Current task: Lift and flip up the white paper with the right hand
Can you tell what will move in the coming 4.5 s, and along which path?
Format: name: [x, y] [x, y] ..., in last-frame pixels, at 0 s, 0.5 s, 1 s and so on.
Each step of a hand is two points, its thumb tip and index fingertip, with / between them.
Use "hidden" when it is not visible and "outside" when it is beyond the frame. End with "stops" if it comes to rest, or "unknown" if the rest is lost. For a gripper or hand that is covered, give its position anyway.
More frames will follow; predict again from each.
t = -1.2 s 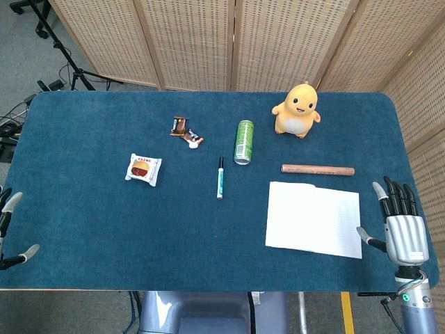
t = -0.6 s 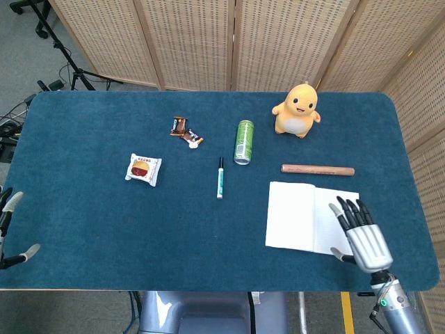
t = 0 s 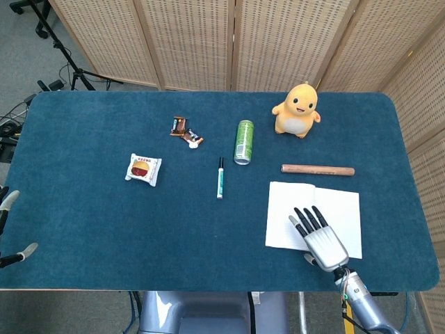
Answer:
white paper notebook with yellow spine: [314, 219] [314, 219] [314, 219] [314, 219] [314, 218] [316, 214] [322, 211] [335, 209] [344, 205] [349, 202]
right robot hand: [305, 255]/[290, 216] [296, 254]/[279, 217] [289, 251]/[272, 215] [287, 250]/[270, 214] [286, 246]/[271, 211] [289, 237]/[274, 208] [298, 231]/[287, 202] [318, 227]/[314, 198] [333, 224]/[342, 197] [348, 220]/[368, 193]

